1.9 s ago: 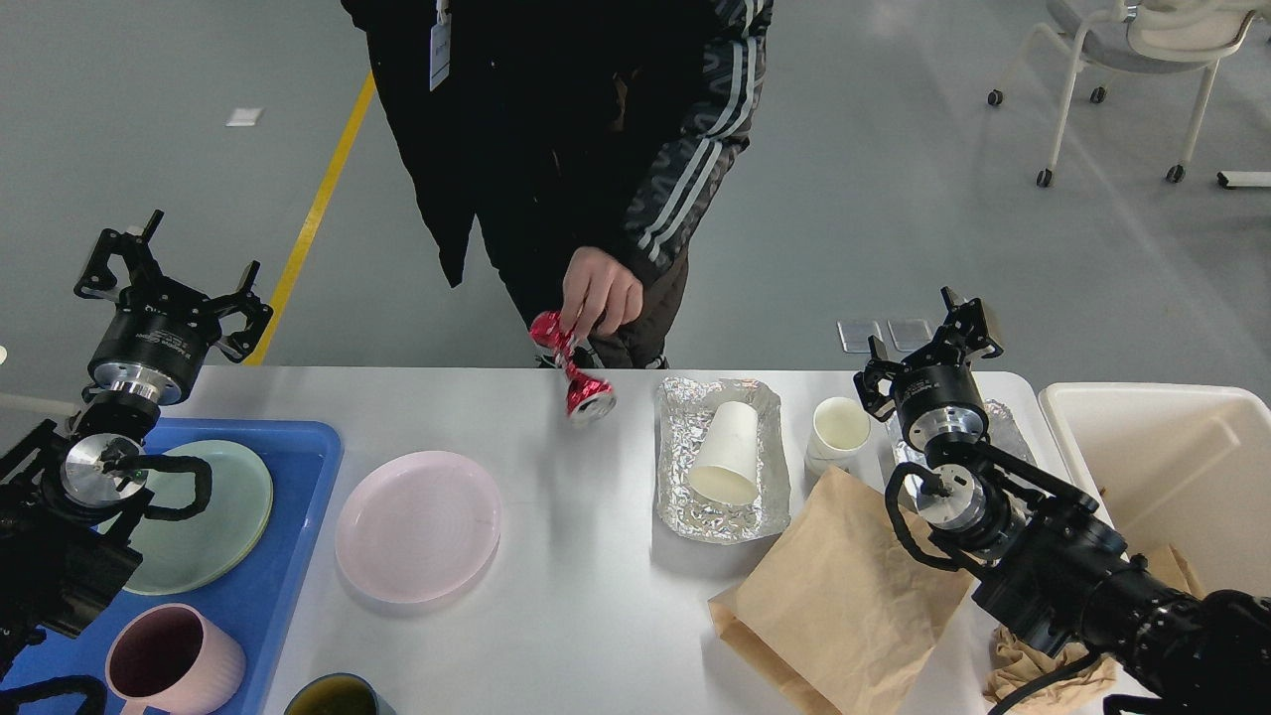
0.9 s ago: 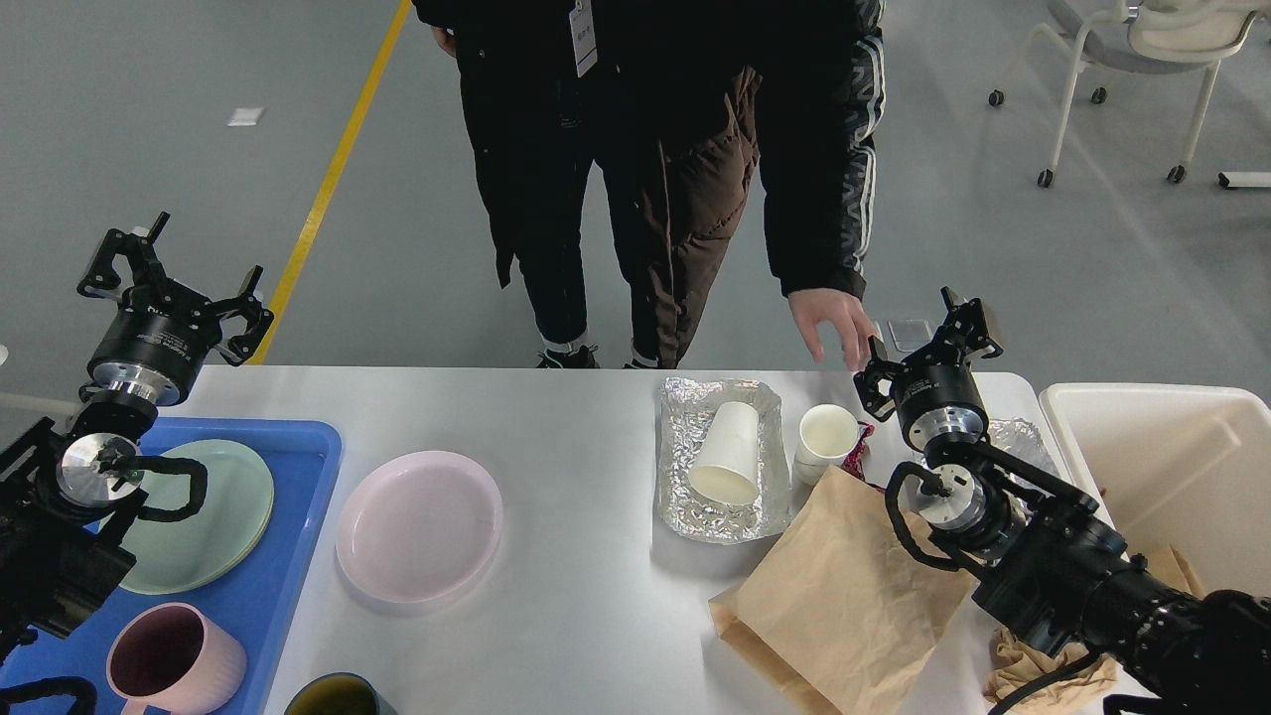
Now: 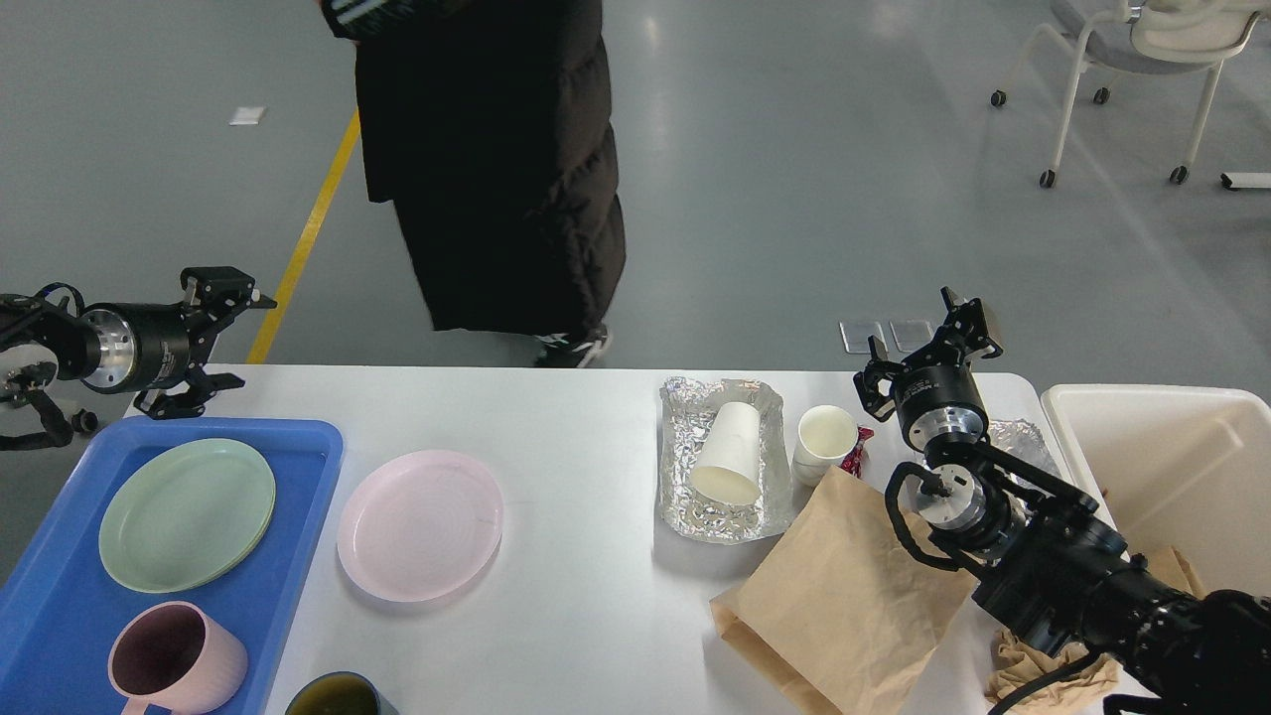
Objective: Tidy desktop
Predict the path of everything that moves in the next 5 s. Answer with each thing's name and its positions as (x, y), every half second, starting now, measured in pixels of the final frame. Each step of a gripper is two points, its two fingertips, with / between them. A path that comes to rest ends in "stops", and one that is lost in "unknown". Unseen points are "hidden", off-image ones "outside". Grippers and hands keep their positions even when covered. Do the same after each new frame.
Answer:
teal mug with yellow interior: (340, 713) (340, 713) (340, 713) (340, 713) (340, 713) (340, 713) (340, 713) (340, 713) (340, 713) (340, 713) (374, 691)
robot's left gripper: (260, 325)/(219, 392) (238, 387)/(148, 423) (208, 354)/(101, 362) (297, 448)/(198, 452) (366, 561)/(272, 565) (373, 635)/(284, 635) (329, 673)/(236, 665) (330, 698)/(238, 690) outside/(248, 709) outside (311, 703)/(311, 703)

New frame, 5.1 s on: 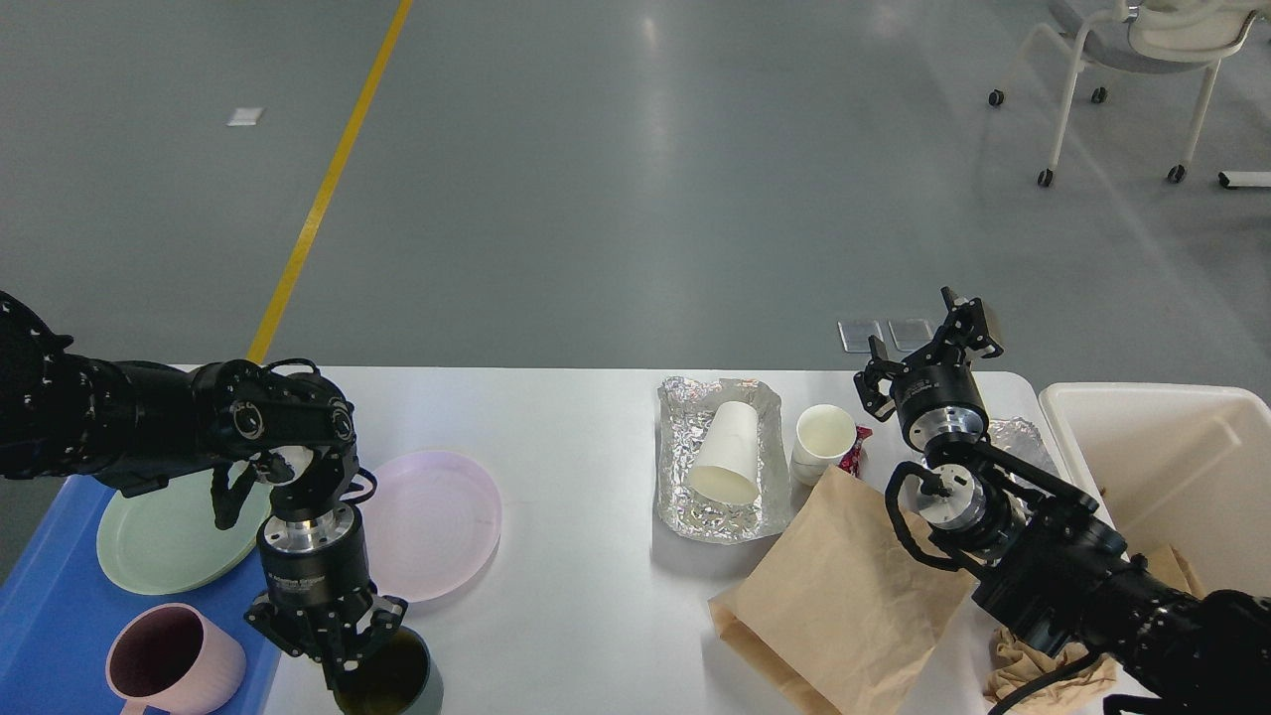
teal mug with yellow interior: (387, 681) (407, 500) (203, 455) (92, 537) (46, 586) (77, 627) (105, 651) (86, 659) (66, 653) stops
robot's left gripper: (341, 675)/(341, 675) (352, 503)/(352, 503) (146, 462)/(146, 462) (11, 556)/(11, 556) outside (25, 653)/(25, 653) (58, 681)/(53, 683) (65, 686)/(22, 708) (70, 670)/outside outside (143, 373)/(37, 391)

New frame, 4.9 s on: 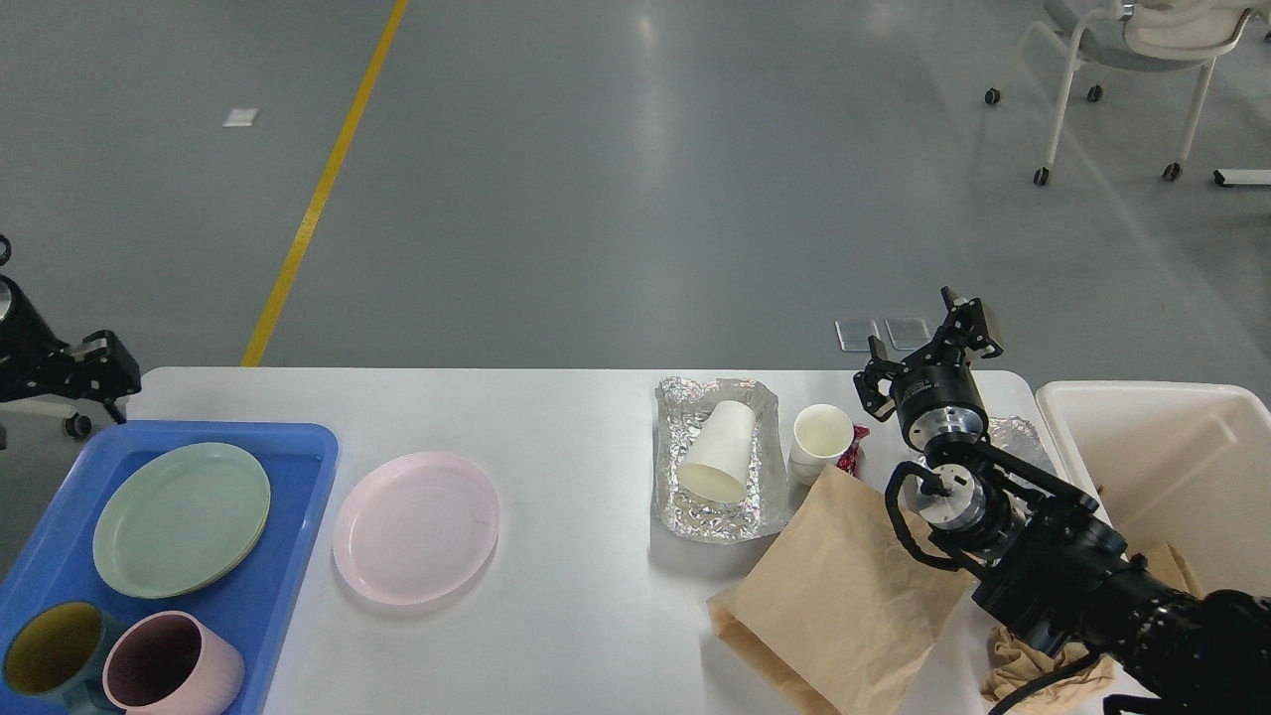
robot's left gripper: (121, 400)/(13, 421) (208, 300)/(103, 309) (282, 356)/(186, 357) (370, 451)/(293, 456) (375, 521)/(298, 530) (376, 545)/(301, 558) (370, 554)/(296, 569) (373, 544)/(305, 558) (382, 545)/(314, 561) (373, 553)/(330, 563) (359, 566)/(334, 572)

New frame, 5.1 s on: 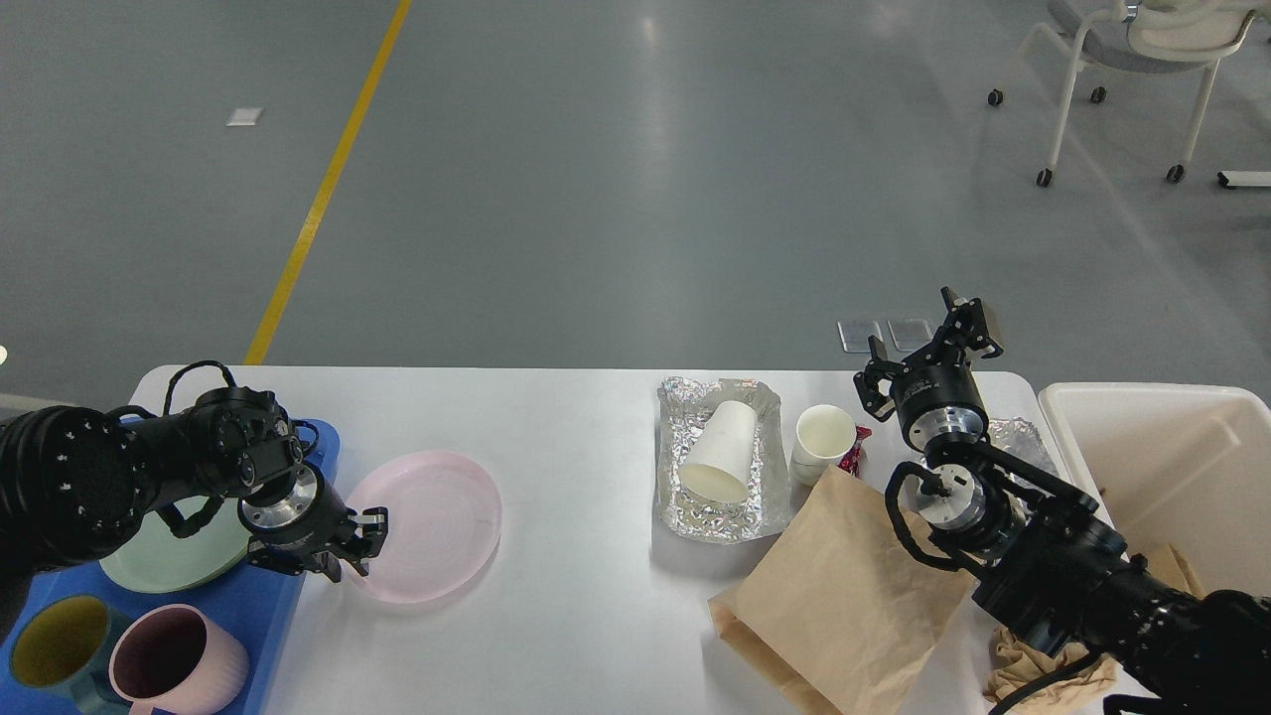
pink plate: (419, 526) (421, 531) (431, 559) (430, 521) (415, 390) (337, 360) (245, 409) (191, 460) (159, 482) (172, 494) (181, 502)
robot's left gripper: (358, 565)/(335, 570) (353, 572)/(342, 574) (349, 576)/(345, 577) (347, 530)/(347, 530) (326, 394)/(326, 394) (257, 356)/(257, 356) (132, 441)/(132, 441) (81, 504)/(81, 504) (53, 522)/(53, 522) (68, 533)/(68, 533) (92, 531)/(64, 547)

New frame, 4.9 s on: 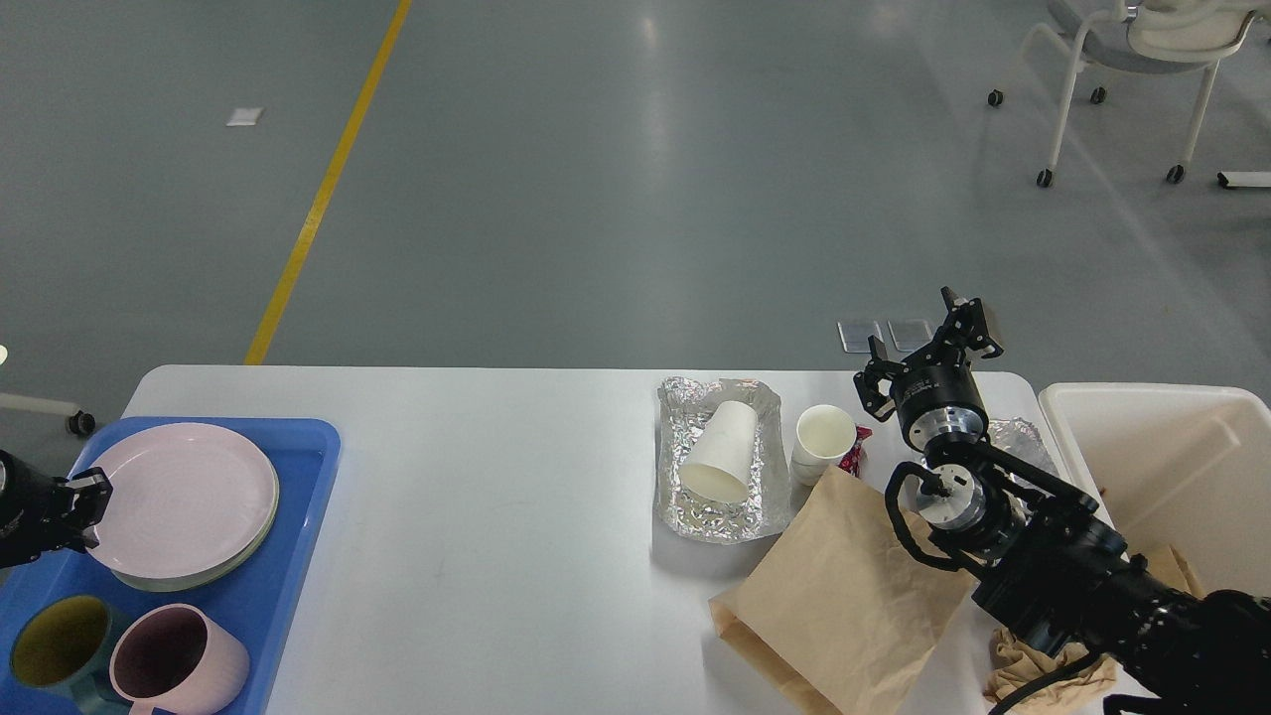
robot's left gripper: (91, 534)/(69, 547) (83, 509)/(29, 539) (112, 423)/(33, 469) (90, 183)/(51, 252) outside/(18, 147) (87, 133)/(162, 200) (145, 161)/(214, 225) (130, 144)/(204, 207) (138, 169)/(210, 231) (171, 221)/(236, 279) (141, 217)/(219, 261)

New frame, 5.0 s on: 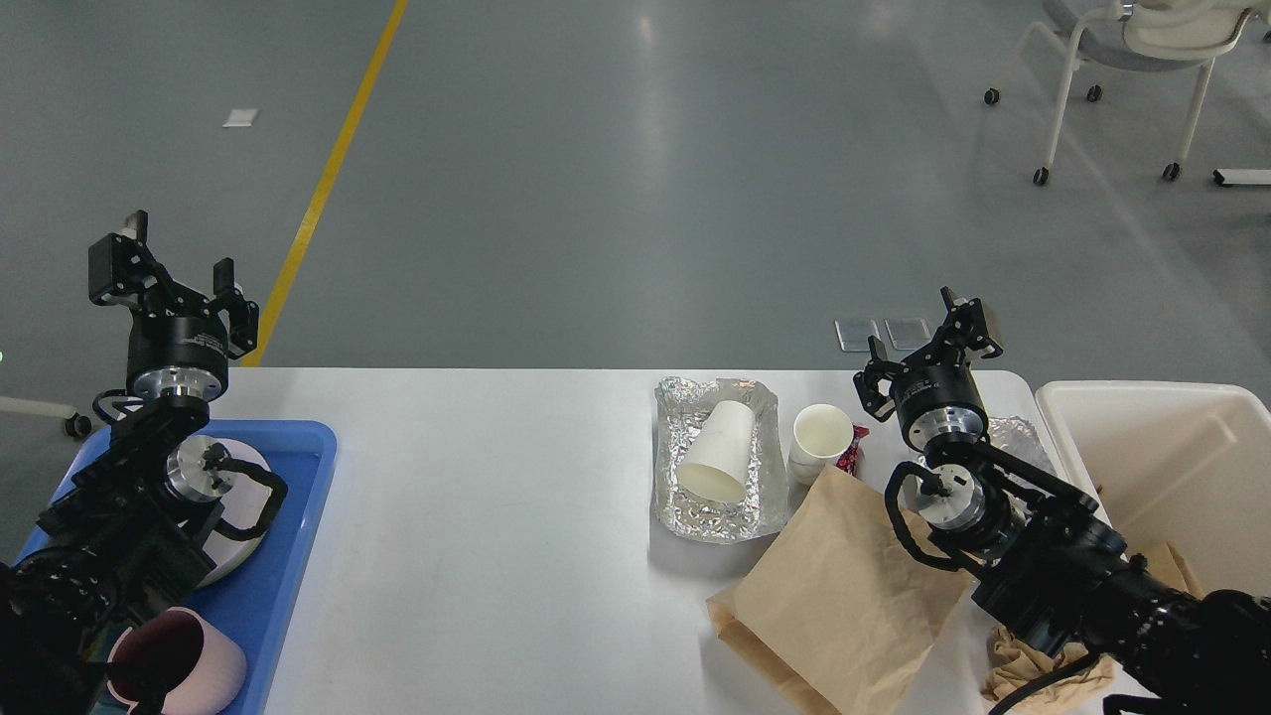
robot's left gripper: (139, 214)/(217, 258) (152, 236)/(229, 278) stops
robot's right gripper: (945, 288)/(880, 333) (946, 288)/(880, 333) (945, 288)/(880, 333) (945, 288)/(880, 333) (968, 269)/(896, 309) (1055, 224)/(965, 248) (1098, 218)/(1005, 243) (1088, 223)/(1006, 266) (1004, 244)/(985, 311) (991, 347)/(1039, 404) (891, 362)/(965, 395)

